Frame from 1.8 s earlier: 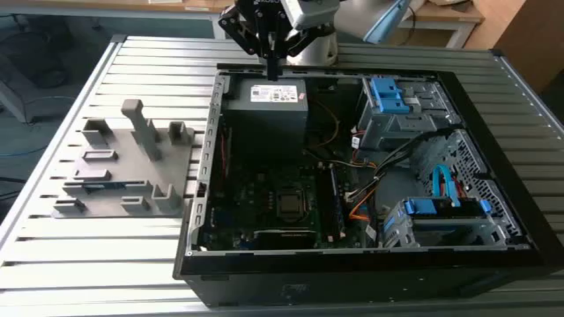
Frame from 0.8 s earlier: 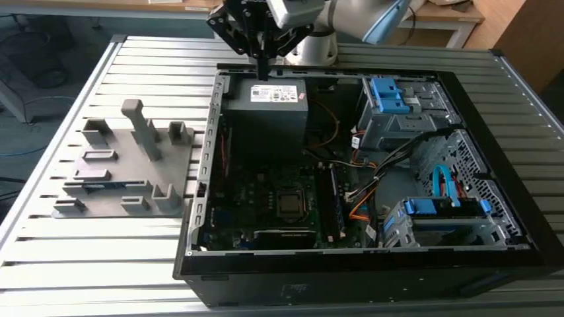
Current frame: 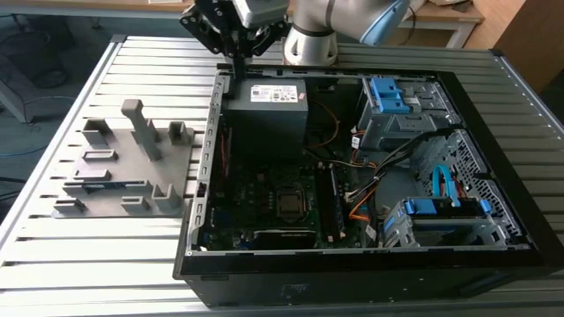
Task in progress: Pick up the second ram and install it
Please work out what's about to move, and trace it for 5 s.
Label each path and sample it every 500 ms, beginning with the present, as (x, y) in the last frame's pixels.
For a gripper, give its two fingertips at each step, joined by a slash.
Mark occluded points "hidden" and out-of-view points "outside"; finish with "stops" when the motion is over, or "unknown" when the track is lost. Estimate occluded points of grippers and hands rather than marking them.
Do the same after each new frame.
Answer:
gripper: (242, 76)/(242, 76) (233, 75)/(233, 75) (222, 75)/(222, 75) (212, 75)/(212, 75) (204, 75)/(203, 75) (195, 75)/(195, 75) (186, 75)/(186, 75) (176, 75)/(176, 75) (168, 75)/(168, 75) (162, 76)/(162, 76) (155, 76)/(155, 76)

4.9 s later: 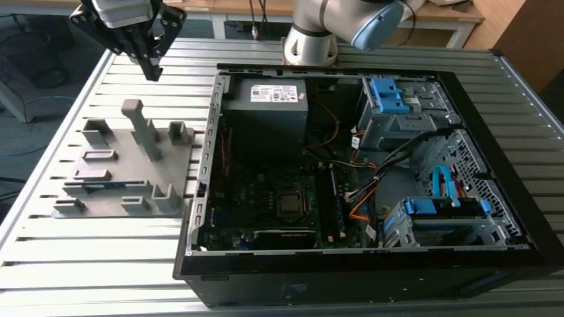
gripper: (157, 76)/(156, 76) (150, 76)/(150, 76) (141, 78)/(141, 78) (132, 82)/(132, 82) (120, 87)/(120, 87) (110, 92)/(110, 92) (106, 99)/(106, 99) (106, 105)/(105, 105) (105, 110)/(105, 110) (104, 115)/(104, 115) (103, 120)/(103, 120)

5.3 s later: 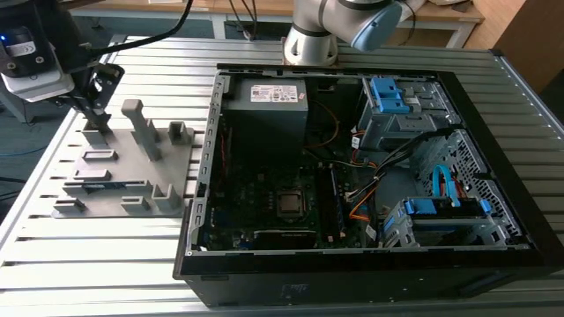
gripper: (103, 122)/(103, 122) (102, 128)/(102, 128) (101, 135)/(101, 135) (100, 140)/(99, 140) (99, 144)/(99, 144) (98, 149)/(98, 149) (97, 153)/(97, 153) (96, 156)/(96, 156) (95, 160)/(95, 160) (95, 165)/(95, 165) (97, 170)/(97, 170)

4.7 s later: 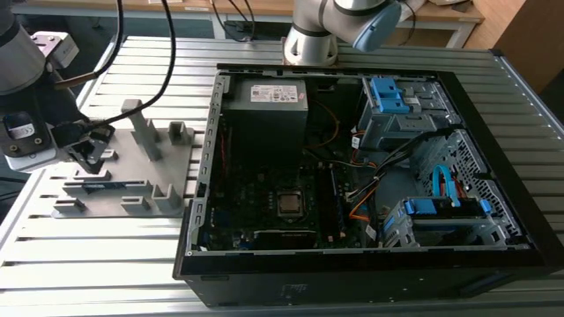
gripper: (95, 167)/(95, 167) (97, 171)/(97, 171) (99, 173)/(99, 173) (99, 175)/(99, 175) (102, 175)/(102, 175) (104, 176)/(104, 176) (103, 176)/(103, 176) (99, 177)/(99, 177) (103, 180)/(103, 180) stops

